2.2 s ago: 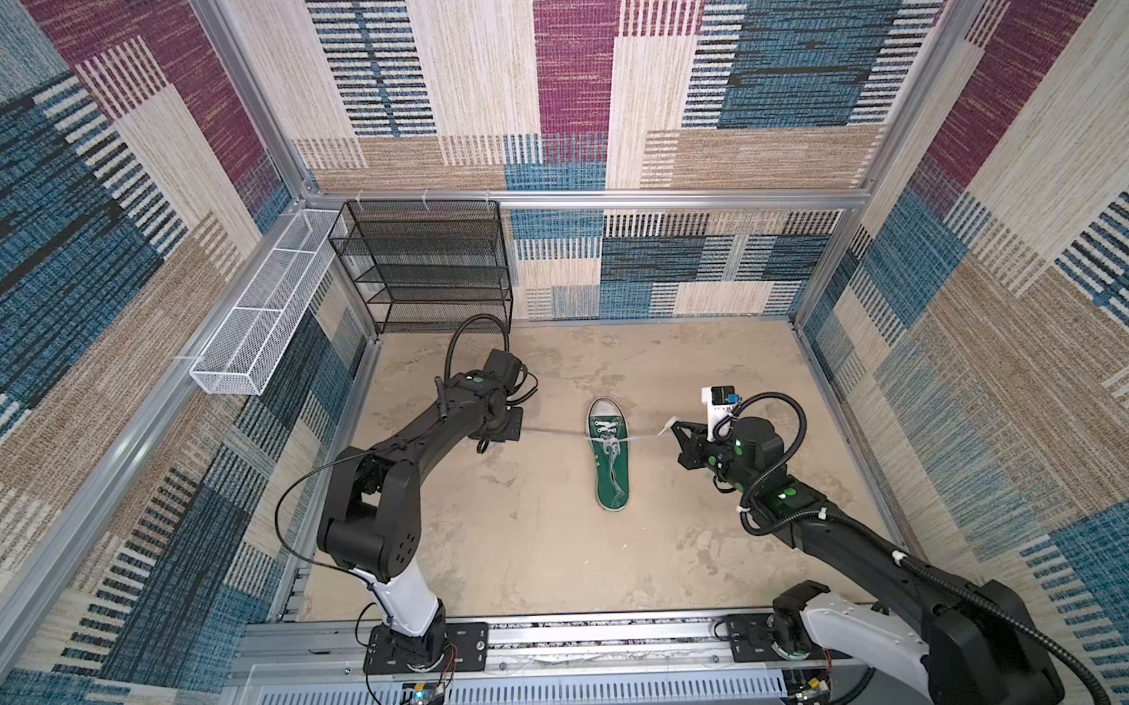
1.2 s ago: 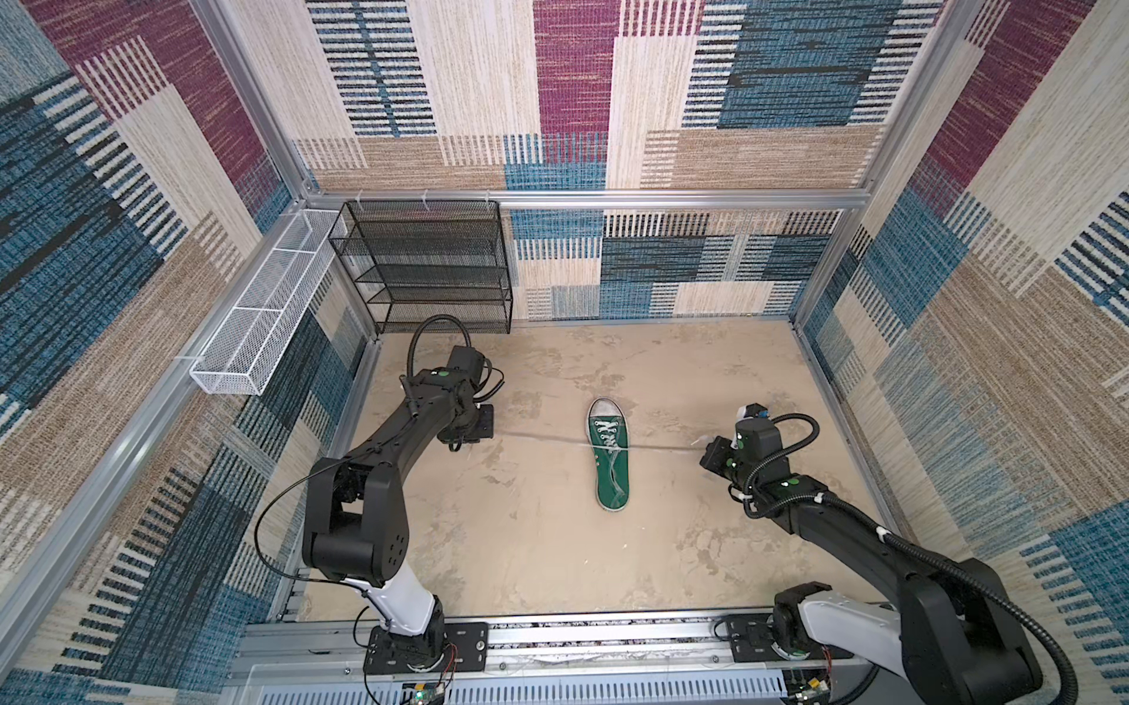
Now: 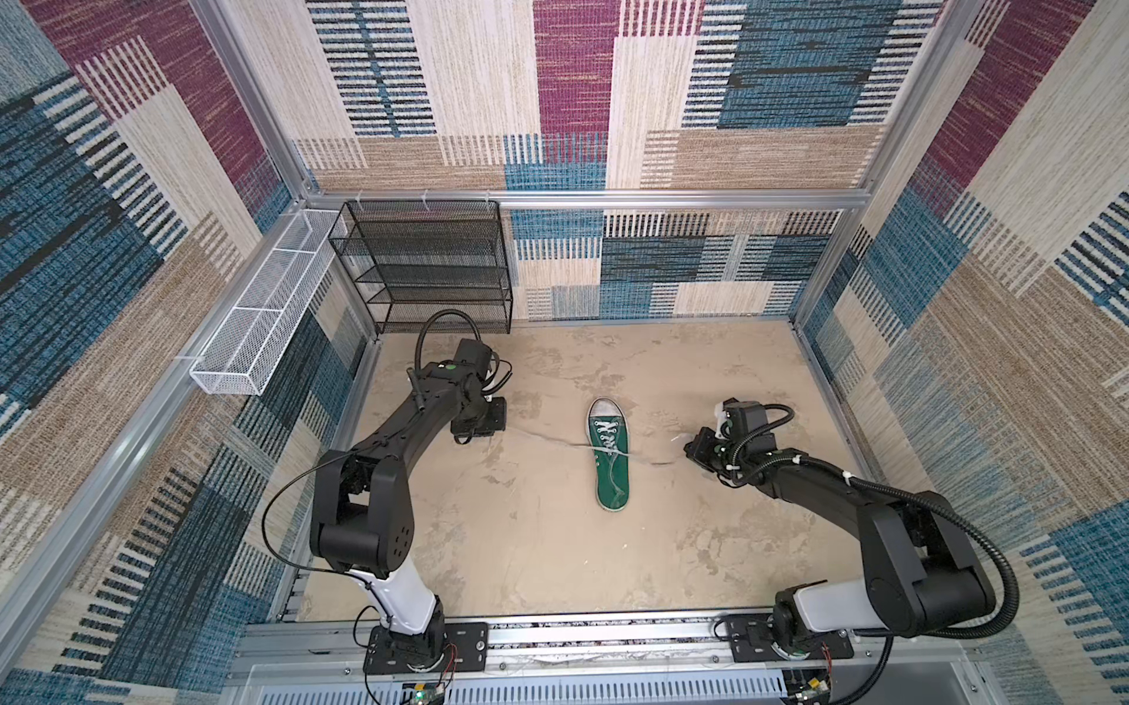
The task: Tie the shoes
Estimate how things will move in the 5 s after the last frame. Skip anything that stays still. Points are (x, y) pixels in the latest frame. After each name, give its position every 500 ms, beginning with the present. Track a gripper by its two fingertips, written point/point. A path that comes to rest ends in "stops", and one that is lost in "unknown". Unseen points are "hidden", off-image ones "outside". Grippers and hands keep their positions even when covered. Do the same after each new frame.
robot's left gripper: (492, 430)/(492, 430) (498, 436)/(498, 436) (503, 436)/(503, 436) (491, 418)/(491, 418) (507, 432)/(507, 432) (508, 434)/(508, 434) (510, 444)/(510, 444) (527, 456)/(527, 456) (521, 465)/(521, 465) (511, 481)/(511, 481) (511, 485)/(511, 485)
robot's right gripper: (686, 448)/(687, 448) (691, 448)/(691, 449) (688, 447)/(688, 447) (693, 441)/(694, 442) (687, 443)/(688, 443) (685, 441)/(686, 441) (683, 444)/(683, 445) (680, 441)/(681, 442) (629, 418)/(630, 418) (573, 412)/(574, 412) (551, 413)/(573, 418)

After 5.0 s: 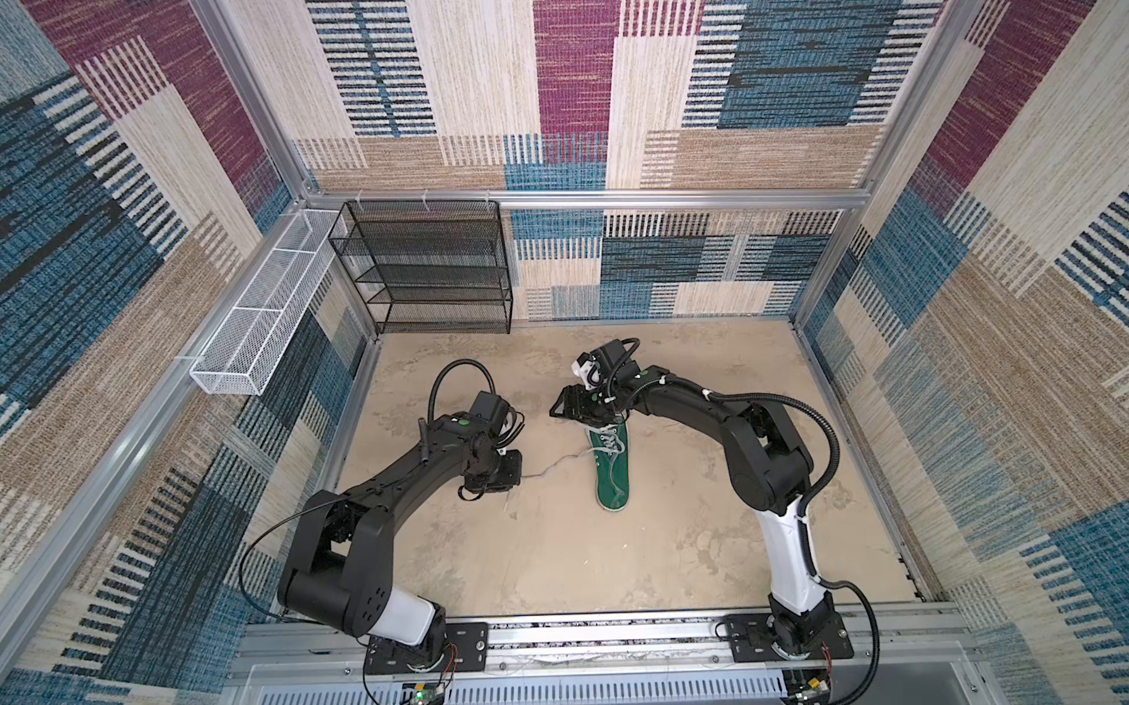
robot's left gripper: (511, 485)/(511, 485) (490, 491)/(502, 489) (481, 496)/(495, 493) (506, 483)/(517, 480) (560, 465)/(568, 462) (572, 453)/(579, 451) (571, 456)/(580, 454) (578, 461)/(578, 461) (578, 446)/(578, 446) (603, 431)/(603, 431) (614, 421)/(614, 421)
robot's right gripper: (552, 412)/(573, 417) (556, 402)/(588, 406) (532, 391)/(558, 399) (558, 376)/(585, 385) (628, 393)/(655, 406) (639, 396)/(665, 408) (645, 399)/(670, 411) (650, 401)/(676, 414) stops

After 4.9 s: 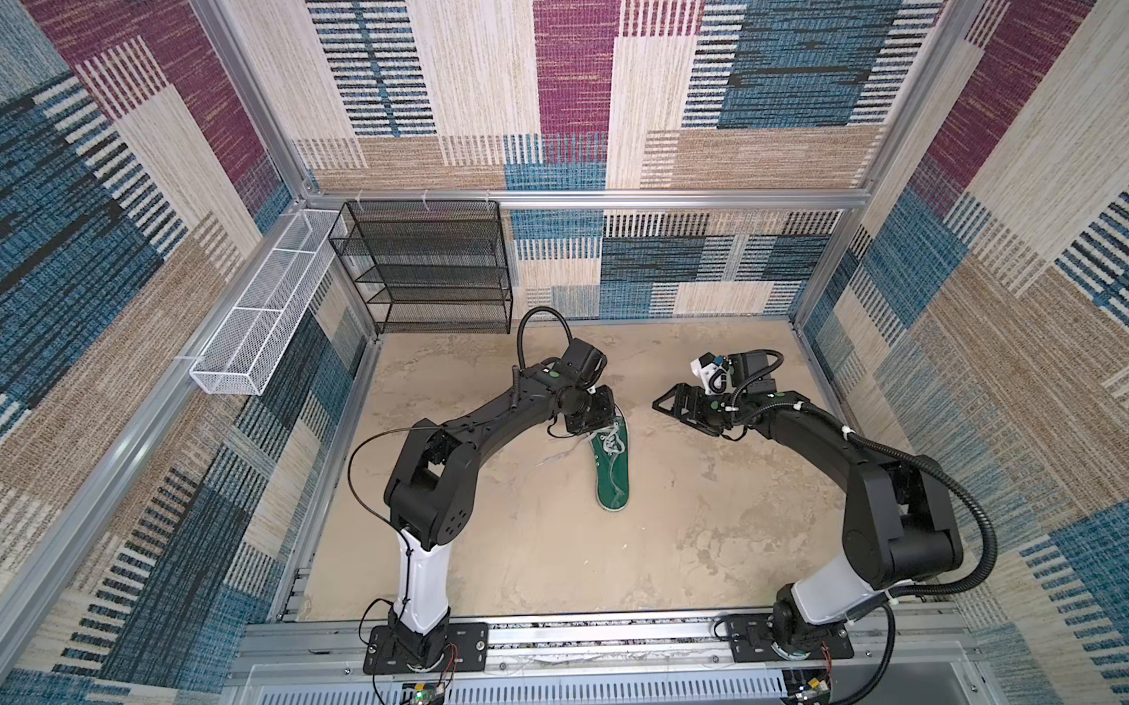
robot's left gripper: (612, 422)/(612, 422) (623, 424)/(623, 424) (625, 425)/(625, 425) (624, 420)/(631, 417) (624, 414)/(632, 409) (575, 426)/(583, 422) (563, 445)/(572, 442) (553, 448)/(564, 449) (557, 456)/(563, 458) (564, 454)/(564, 454) (569, 464)/(569, 464)
robot's right gripper: (655, 405)/(680, 418) (655, 409)/(680, 422) (643, 432)/(657, 438) (629, 432)/(639, 436) (625, 426)/(636, 432) (620, 430)/(626, 434) stops

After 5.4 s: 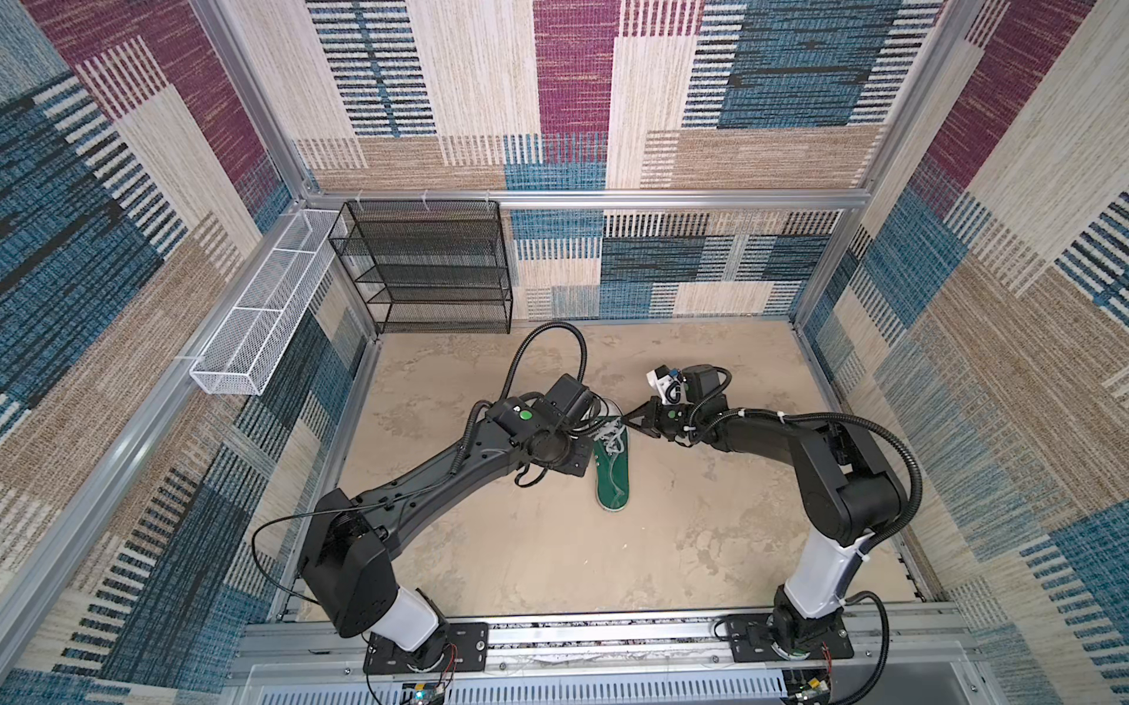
robot's left gripper: (575, 458)/(575, 458) (585, 440)/(585, 440) (582, 476)/(582, 476) (596, 490)/(596, 490) (583, 497)/(584, 497) (559, 493)/(578, 497) (561, 460)/(575, 459) (552, 455)/(564, 452) (546, 461)/(556, 458) (548, 456)/(558, 453) (553, 447)/(563, 444)
robot's right gripper: (622, 420)/(622, 420) (621, 420)/(621, 420) (620, 419)/(620, 419) (620, 425)/(622, 427) (622, 424)/(626, 427) (627, 421)/(636, 428) (627, 408)/(639, 413) (595, 413)/(613, 414) (594, 419)/(603, 418) (611, 416)/(612, 416) (629, 419)/(629, 419)

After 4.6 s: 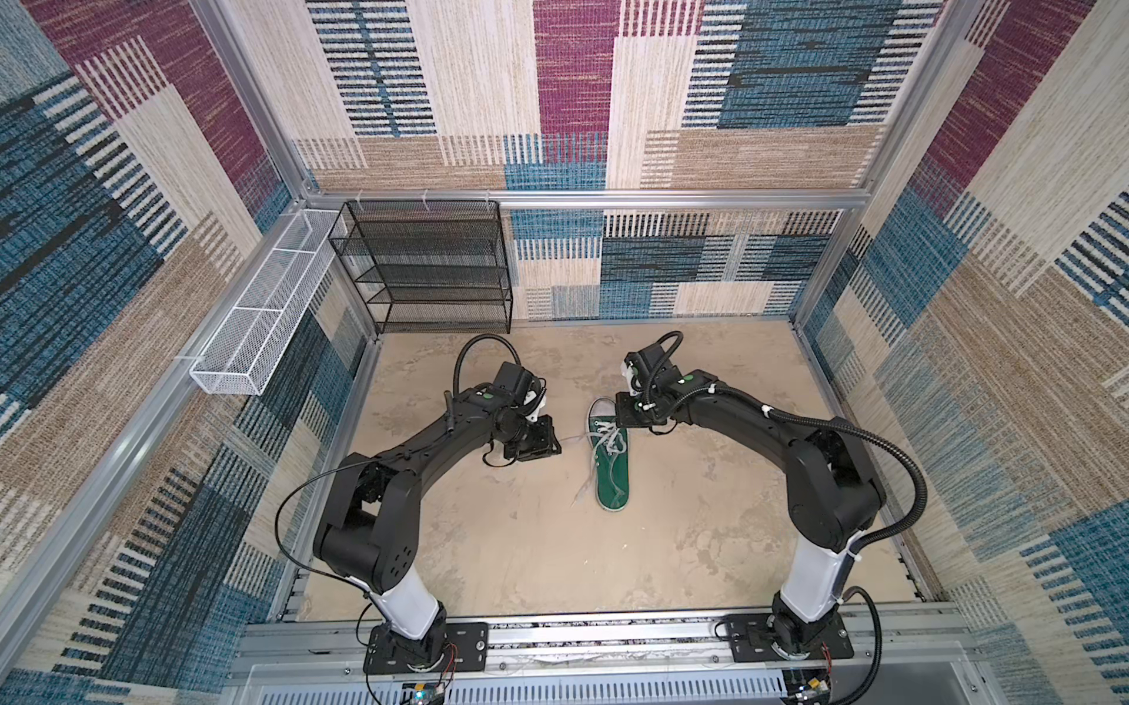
robot's left gripper: (550, 453)/(560, 451) (554, 446)/(564, 444) (566, 437)/(575, 435) (577, 434)/(587, 432) (582, 433)/(591, 430) (588, 435)/(596, 433) (591, 431)/(595, 430) (593, 428)/(594, 427) (597, 433)/(598, 432) (597, 430)/(598, 430) (607, 436)/(607, 436)
robot's right gripper: (619, 417)/(619, 417) (627, 423)/(629, 423) (628, 428)/(640, 431) (634, 418)/(649, 423) (637, 416)/(652, 422) (641, 417)/(656, 423) (642, 420)/(658, 426) (642, 436)/(648, 439) (626, 436)/(627, 436) (610, 432)/(610, 432) (610, 435)/(610, 435)

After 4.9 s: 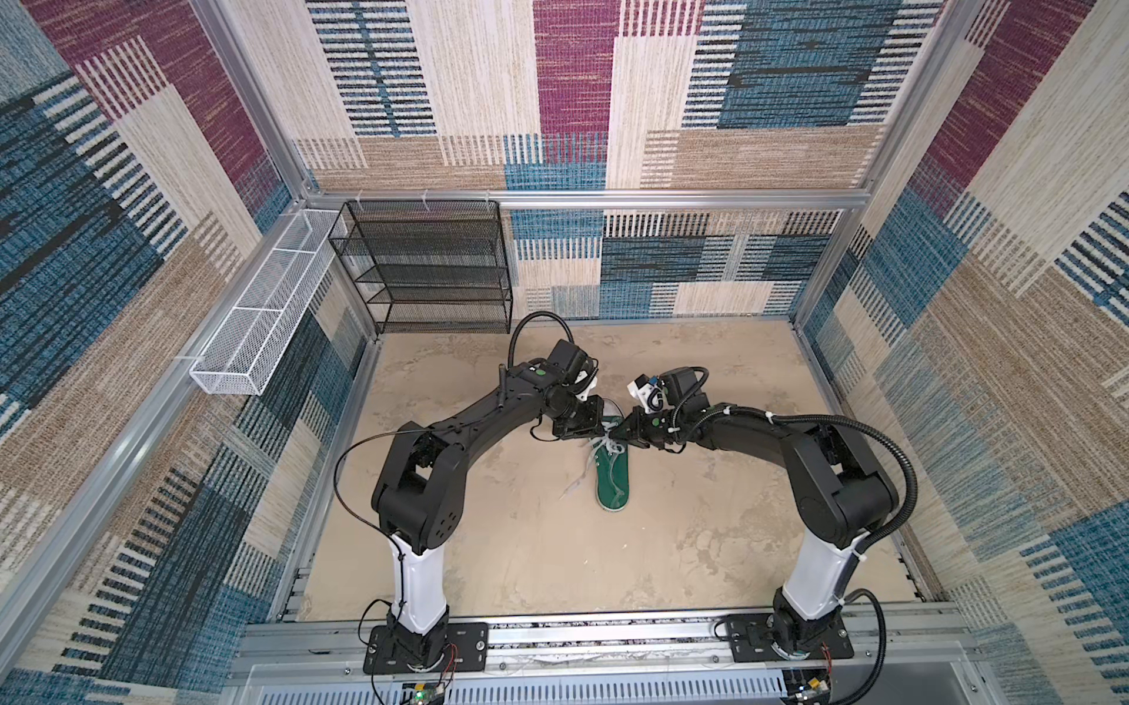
robot's left gripper: (604, 434)/(604, 434) (610, 441)/(610, 441) (610, 443)/(610, 443) (609, 445)/(609, 445) (610, 446)/(610, 446) (611, 450)/(611, 450) (615, 449)/(615, 449) (622, 449)/(622, 449) stops
robot's right gripper: (610, 435)/(610, 435) (620, 429)/(622, 430) (623, 450)/(623, 450) (618, 448)/(618, 448) (616, 446)/(616, 446) (617, 448)/(617, 448) (617, 449)/(617, 449) (622, 448)/(624, 450) stops

